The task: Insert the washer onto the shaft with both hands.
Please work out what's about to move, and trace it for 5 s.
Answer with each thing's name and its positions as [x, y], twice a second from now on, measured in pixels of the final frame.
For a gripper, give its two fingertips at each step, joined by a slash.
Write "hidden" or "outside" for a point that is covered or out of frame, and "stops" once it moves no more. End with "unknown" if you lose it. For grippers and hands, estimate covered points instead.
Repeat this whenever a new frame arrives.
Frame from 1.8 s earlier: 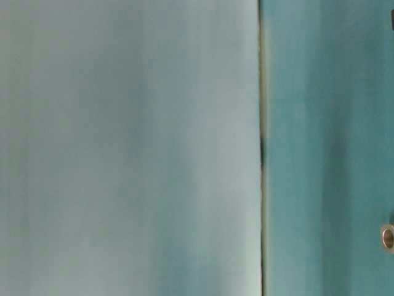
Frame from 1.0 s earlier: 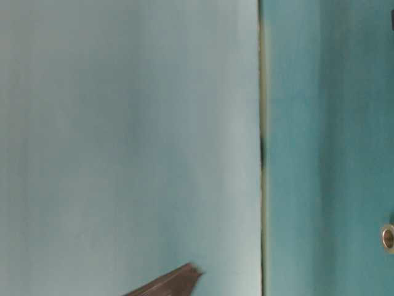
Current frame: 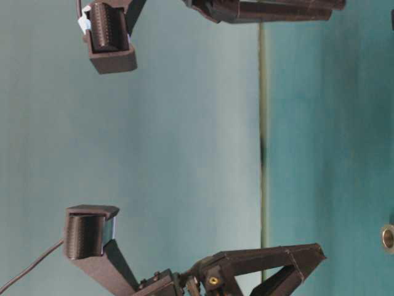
silver metal washer: [388, 239] [388, 239] [388, 239] [388, 239] [388, 239] [388, 239] [389, 239] [367, 226] [341, 201] [315, 176] [296, 152]
dark threaded steel shaft: [393, 20] [393, 20] [393, 20] [393, 20] [393, 20] hidden hidden [384, 59] [377, 56] [371, 53] [363, 54]
left gripper: [325, 257]/[319, 245] [367, 251]/[348, 238] [393, 246]/[372, 233] [393, 243]/[383, 231] [393, 239]/[385, 230] [393, 232]/[390, 228] [393, 234]/[390, 230] [373, 218]/[366, 212] [344, 191]/[338, 186] [316, 164]/[310, 160] [295, 139]/[289, 136]
right gripper: [330, 15]/[345, 4] [355, 22]/[375, 2] [378, 28]/[393, 0] [390, 29]/[393, 1] [392, 28]/[393, 7] [393, 27]/[393, 21] [393, 27]/[393, 21] [390, 48]/[393, 43] [386, 45]/[392, 41] [382, 43]/[389, 39] [376, 45]/[385, 41]

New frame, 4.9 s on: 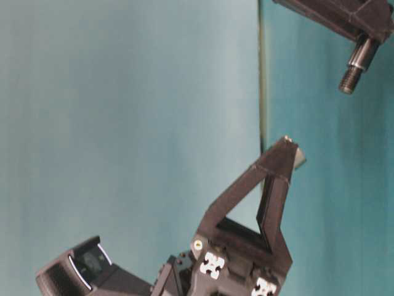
silver metal washer: [294, 156] [303, 139] [311, 128] [316, 121] [322, 114] [325, 109] [331, 102] [336, 96] stops
dark threaded steel shaft: [366, 51] [355, 66] [346, 77] [337, 83] [336, 85] [340, 83] [338, 87] [335, 91] [336, 92] stops
left gripper: [293, 142]/[288, 139] [302, 126]/[296, 122] [310, 115]/[303, 111] [316, 108]/[308, 104] [321, 100]/[313, 97] [325, 94]/[317, 91] [333, 86]/[325, 83] [340, 80]/[332, 77] [329, 76]/[330, 78] [305, 112]/[311, 116] [286, 209]/[268, 199]
right gripper: [379, 41]/[387, 37] [369, 59]/[378, 55] [358, 70]/[368, 67] [349, 78]/[359, 75] [349, 80]/[359, 77] [353, 79]/[363, 76] [350, 82]/[360, 79] [347, 85]/[358, 83] stops

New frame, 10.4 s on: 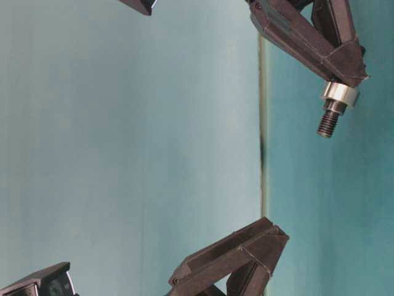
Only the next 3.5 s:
left gripper: [286, 234]/[266, 219] [285, 233]/[265, 218] [278, 228]/[258, 213] [270, 222]/[251, 207] stops

